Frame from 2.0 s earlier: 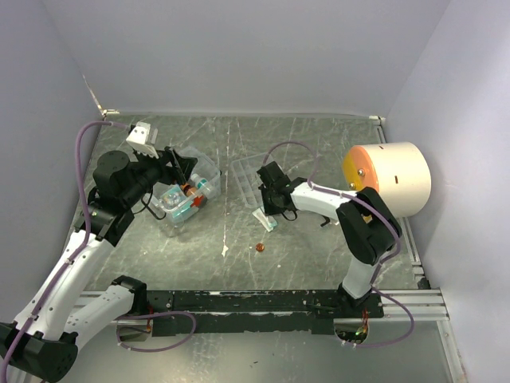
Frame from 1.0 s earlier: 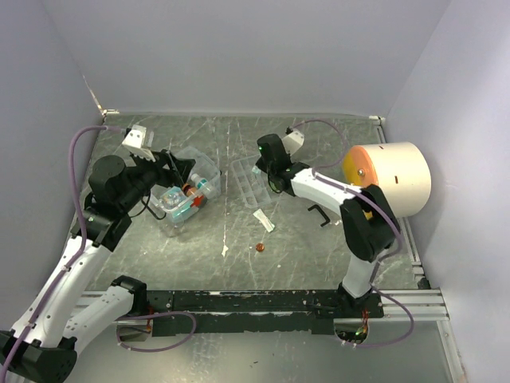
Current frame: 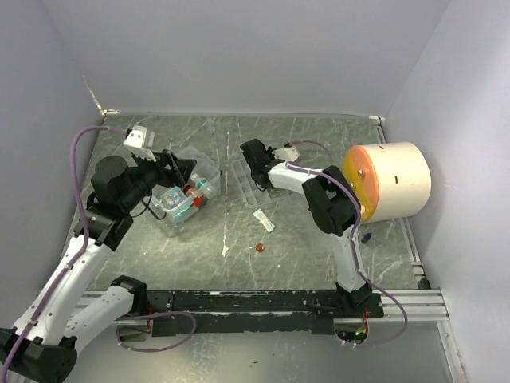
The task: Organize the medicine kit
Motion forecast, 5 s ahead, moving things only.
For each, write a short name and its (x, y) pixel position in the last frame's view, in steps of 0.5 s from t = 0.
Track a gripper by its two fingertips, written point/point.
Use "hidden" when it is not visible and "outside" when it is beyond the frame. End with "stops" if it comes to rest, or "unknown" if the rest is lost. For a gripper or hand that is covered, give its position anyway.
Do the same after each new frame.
robot's right gripper: (261, 161)/(262, 162) (259, 156)/(261, 160) (259, 148)/(264, 154) (266, 175)/(279, 176) (256, 225)/(267, 221) (258, 220)/(264, 217) (257, 217)/(261, 215) (258, 217)/(258, 216) (256, 197)/(257, 196) (263, 151)/(264, 152) (261, 148)/(261, 149)

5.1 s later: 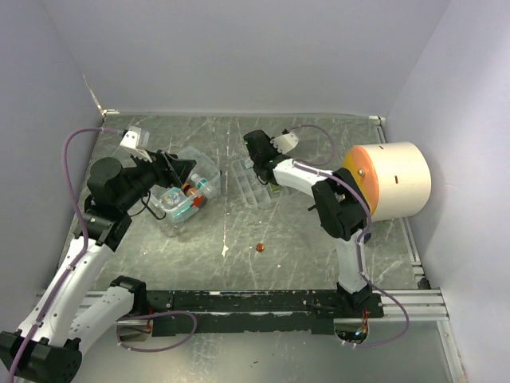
robot's right gripper: (260, 152)/(260, 152) (261, 157)/(261, 157) (259, 157)/(263, 163) (256, 143)/(266, 149) (257, 199)/(274, 197) (255, 235)/(267, 231) (252, 244)/(264, 239) (257, 248)/(266, 245) (255, 247)/(264, 244) (255, 242)/(261, 240) (241, 190)/(248, 189)

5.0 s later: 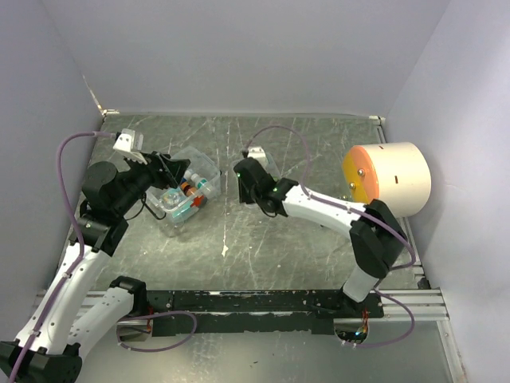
robot's left gripper: (168, 155)/(188, 159) (168, 156)/(187, 160) (168, 156)/(187, 160) (168, 156)/(188, 160) (168, 156)/(188, 160) (168, 156)/(188, 160) (152, 151)/(177, 153) (215, 152)/(230, 152) (267, 171)/(275, 171) (258, 181)/(273, 180) (254, 180)/(267, 179)
robot's right gripper: (242, 193)/(249, 192) (239, 172)/(245, 171) (238, 174)/(244, 173) (240, 175)/(246, 174) (237, 176)/(245, 175) (236, 176)/(246, 175) (255, 176)/(267, 175) (279, 199)/(291, 199) (293, 191)/(305, 193) (297, 201)/(309, 203) (298, 202)/(309, 205)

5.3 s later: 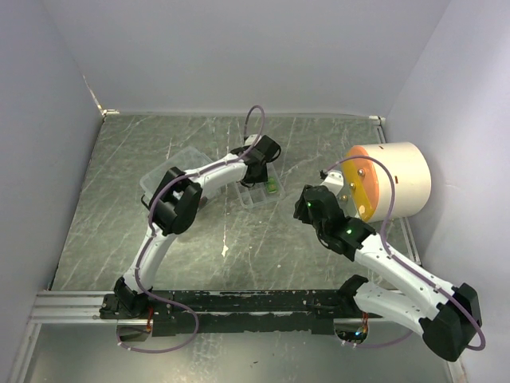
teal and white packet: hidden hidden hidden hidden (277, 160) (281, 149) (261, 137) (223, 142) (206, 154) (204, 162) (202, 171)
white bandage strip: hidden hidden hidden (262, 168) (267, 163) (275, 149) (255, 136) (218, 141) (202, 153) (200, 161) (198, 169)
clear divided tray: (257, 181) (252, 182) (252, 183) (251, 183) (255, 178) (262, 164) (240, 152) (203, 158) (186, 168) (183, 173) (181, 178)
robot's left gripper: (251, 180)/(260, 179) (249, 183)/(256, 183) (247, 184)/(258, 186) (249, 184)/(255, 185) (254, 182)/(259, 184) (264, 160)/(269, 162) (250, 144)/(255, 147) (191, 156)/(196, 159) (177, 166)/(181, 169) (178, 171)/(182, 175) (179, 177)/(182, 181)

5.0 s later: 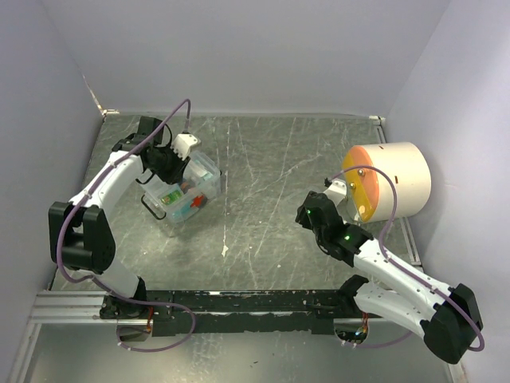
teal and white packet: (202, 171) (202, 170) (202, 169) (202, 168) (202, 168) (202, 168) (202, 168) (202, 168) (202, 168) (212, 173) (222, 179)
white bandage strip: (198, 169) (198, 169) (198, 167) (198, 167) (198, 167) (198, 167) (198, 167) (198, 167) (198, 167) (208, 172) (217, 178)
small round red tin: hidden hidden hidden hidden hidden hidden hidden (173, 164) (173, 164) (182, 171) (191, 180)
clear divided tray: (181, 178) (181, 178) (181, 177) (181, 178) (181, 178) (181, 178) (181, 178) (181, 178) (181, 178) (191, 185) (203, 193)
clear medicine box with red cross: (182, 188) (182, 188) (182, 188) (182, 188) (182, 188) (182, 188) (182, 188) (182, 188) (182, 188) (191, 193) (202, 200)
robot's left gripper: (179, 177)/(182, 181) (179, 176)/(182, 180) (179, 173)/(182, 177) (180, 174)/(183, 178) (181, 175)/(184, 179) (181, 177)/(185, 181) (178, 174)/(189, 183) (153, 148)/(176, 160) (132, 166)/(155, 160) (156, 177)/(171, 170) (173, 188)/(183, 182)

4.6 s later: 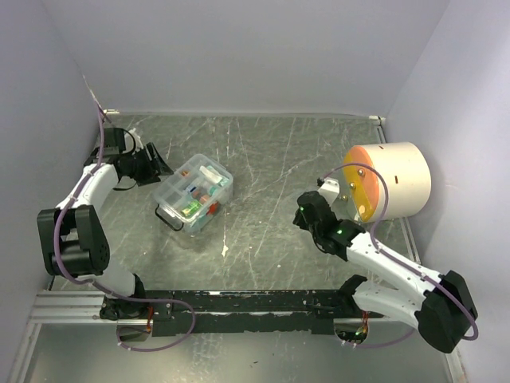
teal and white packet: (215, 175) (224, 180) (226, 180) (226, 180) (226, 180) (226, 180) (226, 180) (229, 179) stops
white bandage strip: (210, 174) (219, 180) (220, 180) (220, 180) (220, 180) (220, 180) (220, 180) (224, 180) stops
small round red tin: (184, 173) (192, 182) (194, 183) (194, 183) (194, 183) (194, 183) (194, 183) (197, 184) stops
clear divided tray: (194, 187) (205, 194) (207, 195) (207, 195) (207, 195) (207, 195) (207, 195) (212, 195) (216, 195) stops
clear medicine box with red cross: (194, 195) (205, 202) (206, 203) (206, 203) (206, 203) (206, 203) (206, 203) (211, 203) (215, 203) stops
clear lid with black handle: (318, 217) (318, 217) (318, 217) (318, 217) (318, 217) (305, 228) (292, 240) (284, 247) (278, 251) stops
robot's left gripper: (161, 180)/(174, 173) (173, 190)/(183, 184) (153, 185)/(169, 178) (155, 185)/(171, 179) (158, 190)/(174, 185) (160, 195)/(176, 189) (166, 201)/(181, 195) (175, 207)/(182, 204) (181, 210)/(188, 207) (176, 203)/(187, 198) (169, 191)/(183, 186)
robot's right gripper: (297, 212)/(306, 214) (295, 216)/(309, 215) (305, 199)/(326, 201) (306, 194)/(330, 198) (304, 193)/(328, 197) (299, 203)/(322, 209) (290, 220)/(312, 228) (291, 232)/(308, 238) (285, 237)/(305, 242) (283, 245)/(305, 248) (282, 248)/(300, 250)

